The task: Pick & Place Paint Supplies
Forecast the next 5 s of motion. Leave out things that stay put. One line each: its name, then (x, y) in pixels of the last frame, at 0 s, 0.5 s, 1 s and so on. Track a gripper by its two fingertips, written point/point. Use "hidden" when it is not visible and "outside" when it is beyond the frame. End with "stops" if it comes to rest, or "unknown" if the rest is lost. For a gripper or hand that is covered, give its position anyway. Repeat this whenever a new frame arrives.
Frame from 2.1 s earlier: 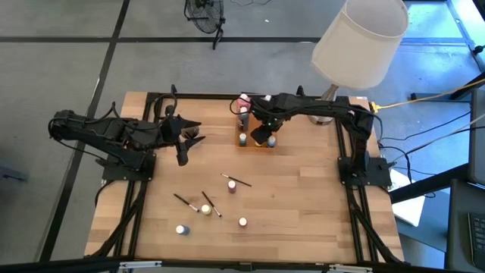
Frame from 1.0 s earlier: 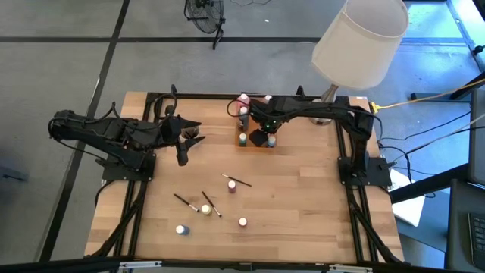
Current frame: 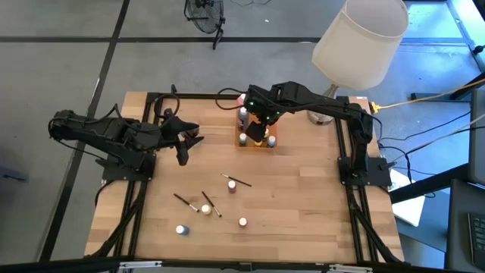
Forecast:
robot's left gripper: (200, 126)/(204, 137) (203, 139)/(206, 150) (201, 173)/(200, 183) (191, 200)/(190, 208) (162, 220)/(161, 227) (162, 242)/(159, 248) (166, 242)/(161, 252) (167, 251)/(163, 266) (165, 268)/outside (163, 268)/outside (162, 240)/(174, 256)
robot's right gripper: (254, 130)/(261, 120) (247, 155)/(249, 142) (252, 176)/(254, 162) (251, 187)/(253, 172) (234, 196)/(236, 181) (233, 213)/(234, 197) (232, 222)/(233, 206) (233, 227)/(235, 210) (228, 247)/(229, 229) (242, 265)/(239, 247) (254, 269)/(249, 252)

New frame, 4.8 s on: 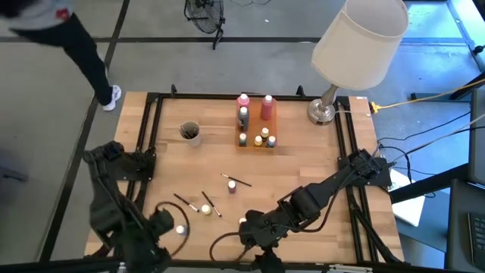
robot's left gripper: (152, 244)/(162, 261) (168, 234)/(180, 249) (169, 227)/(179, 243) (175, 222)/(182, 238) (177, 227)/(184, 242) (177, 224)/(184, 239) (177, 224)/(184, 239) (177, 223)/(184, 238) (178, 223)/(185, 238) (179, 225)/(184, 235) (181, 225)/(184, 231)
robot's right gripper: (250, 268)/(246, 251) (259, 267)/(253, 250) (263, 261)/(257, 246) (261, 253)/(257, 239) (260, 252)/(256, 239) (258, 250)/(255, 236) (255, 246)/(253, 232) (254, 243)/(251, 230) stops

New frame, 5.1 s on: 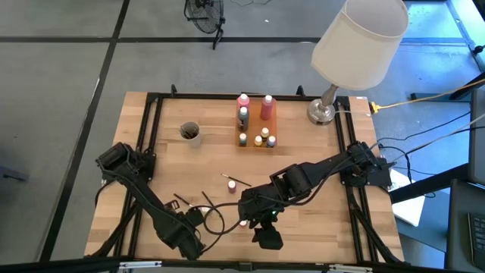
small blue paint bottle: hidden hidden hidden hidden hidden (204, 131) (212, 127) (226, 125) hidden hidden hidden
robot's left gripper: (181, 225)/(184, 231) (177, 226)/(179, 232) (164, 215)/(167, 221) (168, 202)/(172, 208) (190, 171)/(192, 177) (196, 136)/(196, 142) (208, 115)/(207, 122) (224, 117)/(222, 123) (236, 117)/(233, 123) (242, 120)/(239, 125) (241, 124)/(238, 129)
robot's right gripper: (253, 242)/(251, 229) (251, 242)/(248, 229) (260, 252)/(255, 239) (275, 254)/(271, 238) (274, 227)/(273, 212) (271, 205)/(275, 192) (258, 191)/(264, 179) (272, 174)/(278, 160) (284, 163)/(289, 148) stops

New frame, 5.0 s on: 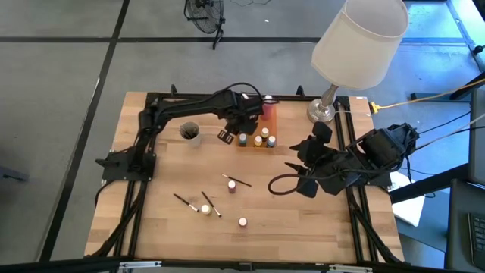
robot's left gripper: (241, 124)/(238, 129) (241, 129)/(237, 133) (242, 132)/(239, 136) (243, 129)/(239, 134) (245, 127)/(242, 131) (234, 137)/(232, 142) (218, 150)/(217, 155) (214, 154)/(212, 158) (219, 166)/(217, 170) (221, 172)/(218, 178) (226, 171)/(223, 178)
robot's right gripper: (285, 163)/(290, 149) (286, 166)/(290, 152) (286, 167)/(290, 153) (286, 168)/(290, 153) (286, 168)/(290, 153) (286, 167)/(289, 152) (282, 165)/(286, 150) (271, 171)/(274, 156) (266, 173)/(272, 159) (261, 187)/(265, 173) (266, 193)/(268, 178)

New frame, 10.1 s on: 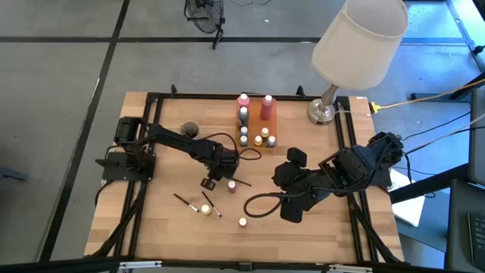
thin black paintbrush: (236, 180) (236, 181) (236, 182) (236, 183) (236, 183) (235, 184) (234, 182) (234, 179) (229, 172) (220, 160) (213, 152)
robot's left gripper: (222, 176)/(220, 179) (221, 178)/(221, 178) (220, 178)/(220, 178) (220, 179)/(220, 180) (219, 181)/(219, 181) (221, 178)/(221, 178) (221, 178)/(221, 178) (221, 176)/(221, 176) (217, 168)/(217, 168) (206, 156)/(206, 156) (191, 142)/(191, 142)
robot's right gripper: (270, 194)/(273, 179) (270, 194)/(272, 179) (270, 194)/(272, 179) (270, 192)/(273, 178) (279, 182)/(282, 170) (279, 185)/(283, 172) stops

